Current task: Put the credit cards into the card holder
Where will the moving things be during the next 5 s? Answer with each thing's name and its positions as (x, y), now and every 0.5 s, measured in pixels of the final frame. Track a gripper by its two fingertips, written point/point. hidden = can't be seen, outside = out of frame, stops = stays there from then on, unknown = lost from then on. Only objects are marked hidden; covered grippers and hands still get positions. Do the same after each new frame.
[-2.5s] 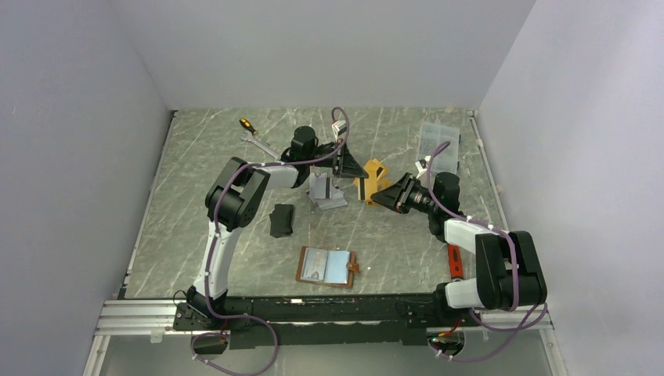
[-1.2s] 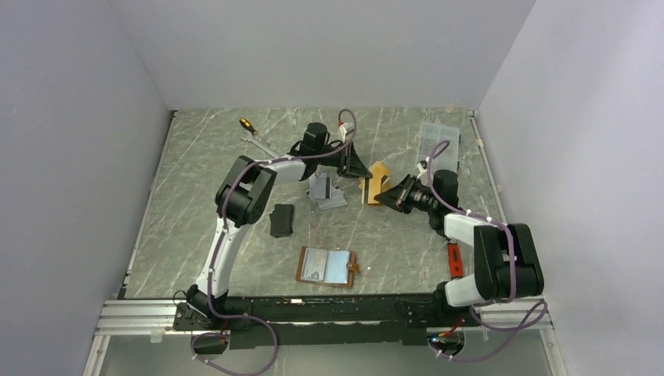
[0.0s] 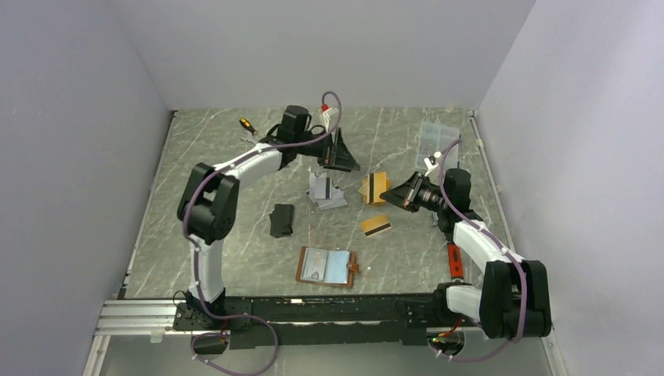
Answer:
gold credit card with black stripe: (377, 187) (361, 172) (347, 172) (346, 172) (342, 175) (344, 204) (346, 233) (348, 262) (353, 270) (358, 276) (359, 277)
robot's left gripper: (351, 170)/(360, 169) (347, 180)/(349, 180) (348, 171)/(348, 171) (347, 169)/(347, 169) (345, 172)/(345, 172) (351, 175)/(351, 175) (334, 166)/(334, 166) (309, 243)/(309, 246) (312, 253)/(312, 255) stops
robot's right gripper: (381, 195)/(381, 195) (366, 183)/(366, 183) (353, 182)/(353, 182) (351, 179)/(352, 179) (342, 177)/(342, 177) (354, 181)/(355, 181) (362, 197)/(362, 197) (349, 261)/(349, 261) (357, 274)/(358, 274) stops

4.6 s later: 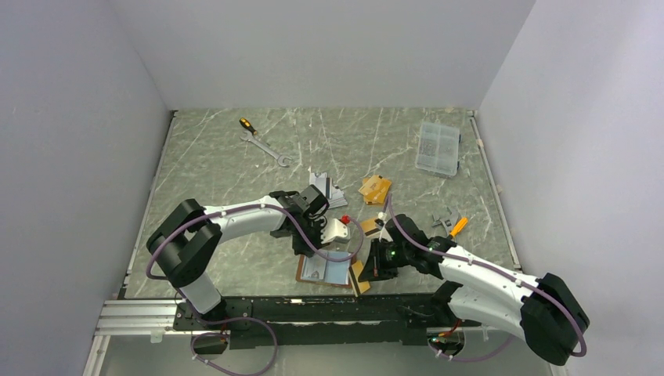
gold credit card with black stripe: (359, 277) (359, 277) (357, 277) (353, 275) (345, 268) (337, 264) (328, 261) (339, 269) (343, 274) stops
robot's left gripper: (312, 255)/(312, 256) (312, 255)/(312, 256) (312, 256)/(312, 256) (312, 256)/(312, 256) (305, 249)/(305, 249) (293, 248)/(293, 248) (287, 252)/(287, 252) (299, 258)/(299, 258) stops
robot's right gripper: (359, 279)/(360, 279) (358, 278)/(359, 278) (357, 278)/(358, 278) (354, 276)/(354, 276) (345, 269)/(345, 269) (336, 265)/(336, 265) (327, 260)/(327, 260) (337, 270)/(337, 270) (341, 273)/(342, 274) stops

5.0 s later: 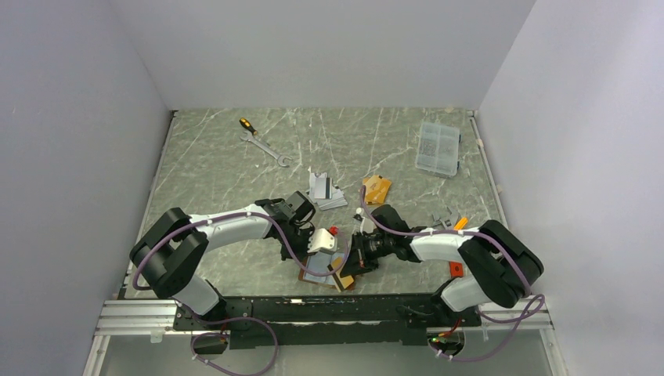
gold credit card with black stripe: (341, 274) (339, 272) (339, 272) (341, 274) (342, 273) (341, 272) (340, 270) (340, 269) (341, 261) (342, 257) (342, 255)
robot's right gripper: (341, 274)/(341, 274) (339, 272)/(340, 272) (342, 273)/(342, 273) (342, 274)/(343, 274) (340, 274)/(341, 274) (340, 273)/(340, 274) (338, 269)/(339, 269) (339, 271)/(339, 271) (340, 265)/(340, 265) (339, 254)/(340, 254) (340, 255)/(342, 255)

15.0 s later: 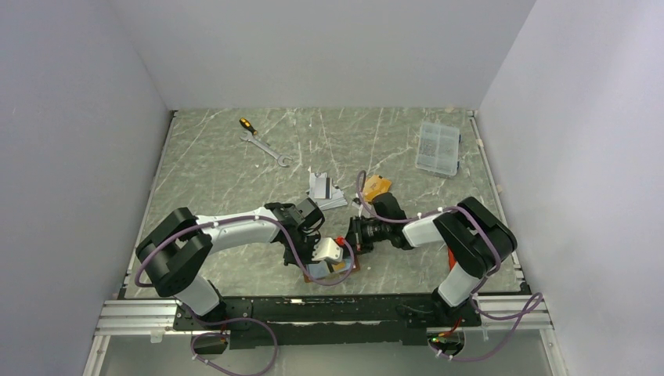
gold credit card with black stripe: (334, 261) (329, 261) (326, 261) (322, 260) (316, 260) stops
robot's left gripper: (302, 266)/(302, 266) (302, 266)/(302, 266) (302, 266)/(302, 266) (299, 261)/(299, 261) (299, 261)/(299, 261) (299, 261)/(299, 261) (298, 259)/(298, 259) (293, 215)/(293, 238) (281, 145)/(294, 172) (305, 144)/(321, 162) (354, 177)/(365, 185)
robot's right gripper: (337, 254)/(337, 254) (332, 257)/(332, 257) (329, 258)/(334, 259) (332, 259)/(333, 259) (323, 261)/(323, 261) (331, 263)/(332, 263) (325, 262)/(325, 262) (350, 218)/(358, 219) (381, 188)/(398, 196) (389, 183)/(400, 189) (385, 177)/(391, 181)

